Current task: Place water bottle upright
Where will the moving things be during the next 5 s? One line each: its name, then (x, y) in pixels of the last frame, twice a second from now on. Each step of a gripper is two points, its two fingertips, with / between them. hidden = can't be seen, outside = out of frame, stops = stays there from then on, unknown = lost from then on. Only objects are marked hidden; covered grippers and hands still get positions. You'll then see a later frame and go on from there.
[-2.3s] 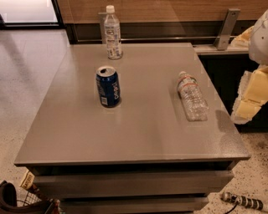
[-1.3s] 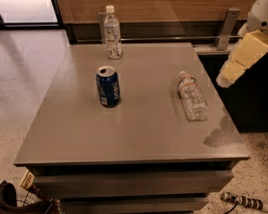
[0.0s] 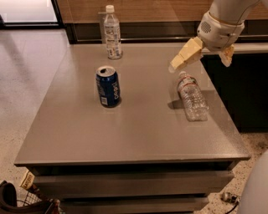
robot gripper with yellow fingers: (171, 70)/(228, 65) (164, 76)/(222, 73) (158, 85)/(219, 82) (156, 82)/(217, 80) (157, 78)/(216, 79) (161, 74)/(219, 80) (164, 78)/(223, 84) (166, 82)/(225, 88) (164, 87)/(223, 92) (164, 95)/(214, 97) (173, 102)/(202, 101)

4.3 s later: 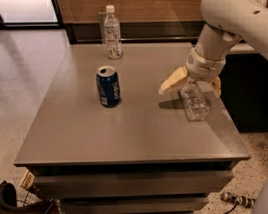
clear water bottle with red-striped label: (193, 97) (189, 97) (187, 97) (186, 96) (188, 94) (194, 88) (206, 74) (219, 57) (226, 48) (229, 45) (224, 45)
robot gripper with yellow fingers: (161, 92)/(218, 96) (170, 100)/(206, 100) (174, 103)/(200, 100) (174, 103)/(198, 100) (176, 101)/(200, 98) (181, 95)/(204, 93) (192, 82)/(211, 80) (204, 66)/(219, 64) (210, 58)/(222, 54) (213, 56)/(224, 49) (207, 60)/(219, 49)

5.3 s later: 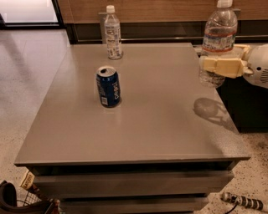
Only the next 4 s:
clear water bottle with red-striped label: (218, 45) (216, 45) (210, 47) (204, 60) (206, 71) (202, 80) (196, 86) stops
robot gripper with yellow fingers: (201, 62)/(215, 48) (199, 62)/(214, 48) (194, 64)/(209, 51) (190, 74)/(204, 61) (191, 83)/(206, 71) (187, 90)/(203, 78) (181, 97)/(197, 84) stops

